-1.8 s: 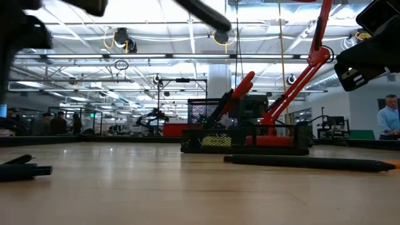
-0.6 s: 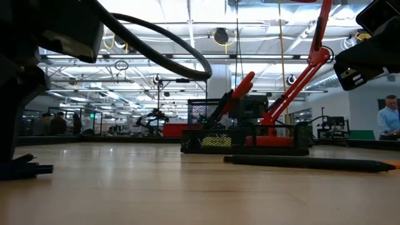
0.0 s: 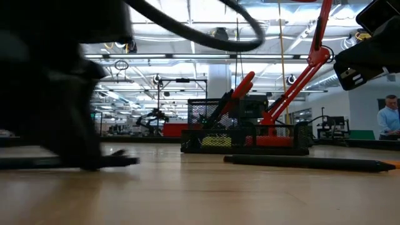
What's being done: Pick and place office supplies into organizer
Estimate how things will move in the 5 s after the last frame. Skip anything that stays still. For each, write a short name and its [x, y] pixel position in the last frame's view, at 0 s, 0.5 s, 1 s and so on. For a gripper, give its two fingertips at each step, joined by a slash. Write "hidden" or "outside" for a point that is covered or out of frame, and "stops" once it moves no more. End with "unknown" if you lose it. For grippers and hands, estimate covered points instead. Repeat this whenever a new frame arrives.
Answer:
black pen: [53, 162] [185, 58] [223, 25] [221, 62] [221, 93] [218, 108] [212, 118] stops
robot's left gripper: [100, 170]/[97, 173] [216, 41]/[217, 41] [233, 0]/outside [231, 48]/[231, 48] [231, 76]/[231, 76] [230, 88]/[230, 87] [239, 81]/[239, 80] [312, 69]/[312, 68] [380, 78]/[381, 78] [328, 116]/[328, 116] [272, 101]/[272, 101]
robot's right gripper: [339, 56]/[337, 57] [334, 57]/[332, 58] [334, 58]/[332, 60] [331, 61]/[329, 62] [331, 61]/[329, 62] [331, 61]/[329, 62] [331, 62]/[329, 63] [328, 59]/[327, 60] [329, 62]/[327, 63] [358, 58]/[355, 59] outside

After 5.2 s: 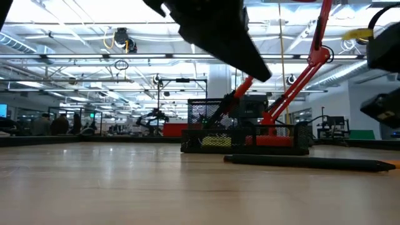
yellow pencil: [325, 162] [323, 162] [259, 148] [209, 154] [178, 160] [180, 164] [183, 163] [124, 160] [150, 100] [168, 71] [163, 48]
black pen with white logo: [309, 162] [309, 162] [316, 171] stops
robot's left gripper: [268, 81]/[268, 81] [251, 59]/[250, 58] [235, 59]/[234, 57] [175, 67]/[171, 64] [125, 128]/[114, 127] [117, 195]/[87, 211] [90, 212]/[85, 214] [94, 157]/[91, 158] [125, 97]/[124, 98] [148, 65]/[148, 65] [152, 33]/[151, 34]
robot's right gripper: outside outside [369, 171]/[369, 171] [309, 159]/[309, 159] [294, 148]/[294, 148] [289, 143]/[289, 143] [291, 141]/[291, 142] [316, 149]/[315, 149] [317, 154]/[317, 154] [302, 154]/[302, 154] [242, 70]/[239, 73]

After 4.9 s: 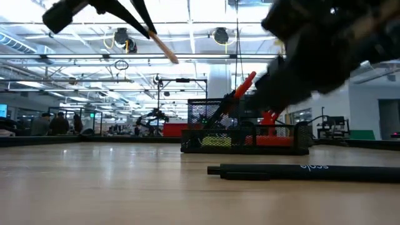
yellow pencil: [162, 46] [167, 54] [187, 57] [200, 58] [206, 59] [206, 59] [196, 46] [192, 37] [196, 32] [201, 26] [207, 13]
robot's left gripper: [153, 37]/[152, 38] [159, 24]/[158, 25] [175, 23]/[174, 24] [182, 28]/[181, 29] [190, 34]/[189, 35] [189, 31]/[188, 33] outside outside outside outside outside
robot's right gripper: [251, 101]/[250, 102] outside/[211, 8] [210, 17]/[203, 41] [203, 33]/[198, 53] [197, 44]/[194, 61] [196, 52]/[196, 54] [191, 42]/[190, 44] [183, 11]/[183, 12] [188, 5]/[188, 6] [196, 5]/[196, 6] outside

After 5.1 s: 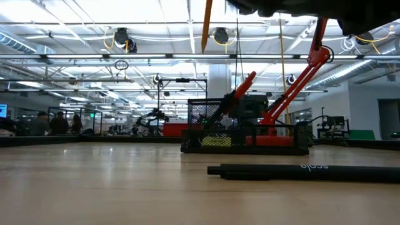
yellow pencil: [208, 11] [209, 14] [211, 19] [201, 23] [193, 19] [208, 37] [213, 72] [212, 99] [213, 103] stops
black mesh organizer: [242, 131] [242, 131] [242, 131] [242, 131] [242, 131] [242, 131] [242, 131] [239, 131] [234, 131] stops
robot's left gripper: outside outside outside outside outside outside [234, 34]/[234, 34] [230, 81]/[230, 81] [231, 87]/[231, 87] [232, 78]/[234, 76] [227, 61]/[230, 58]
robot's right gripper: outside outside outside [210, 28]/[210, 30] outside outside [312, 19]/[312, 19] [308, 12]/[308, 12] [308, 9]/[308, 9] stops

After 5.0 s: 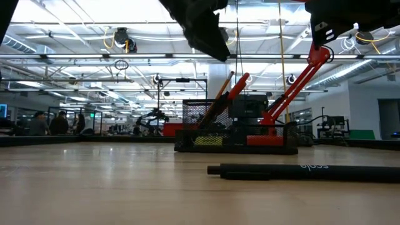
robot's left gripper: [227, 61]/[230, 58] [230, 73]/[233, 70] [231, 82]/[233, 82] [233, 83]/[233, 83] [237, 70]/[237, 70] [237, 81]/[237, 81] [236, 77]/[238, 76] [238, 62]/[241, 62] outside outside [140, 48]/[139, 46]
robot's right gripper: [308, 6]/[308, 6] [308, 6]/[308, 6] [308, 8]/[308, 8] [308, 7]/[308, 7] [308, 6]/[308, 6] [307, 5]/[307, 5] [307, 6]/[307, 6] [308, 9]/[308, 9] [312, 25]/[312, 25] [314, 35]/[314, 35] [340, 32]/[321, 44]

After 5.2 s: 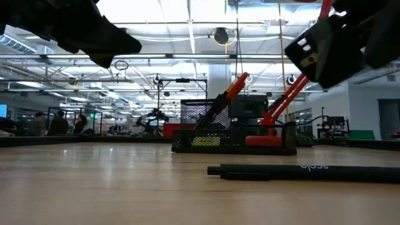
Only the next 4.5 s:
black pen with white logo: [314, 173] [314, 173] [311, 172] [288, 152] [256, 76] [253, 2] hidden hidden [200, 1] [198, 2]
robot's left gripper: [143, 47]/[141, 44] [141, 46]/[139, 44] [141, 46]/[139, 43] [144, 40]/[141, 38] outside outside outside outside outside outside
robot's right gripper: [358, 67]/[320, 84] [329, 147]/[298, 144] [328, 201]/[306, 189] [296, 183]/[293, 181] [236, 72]/[235, 72] outside outside outside outside outside

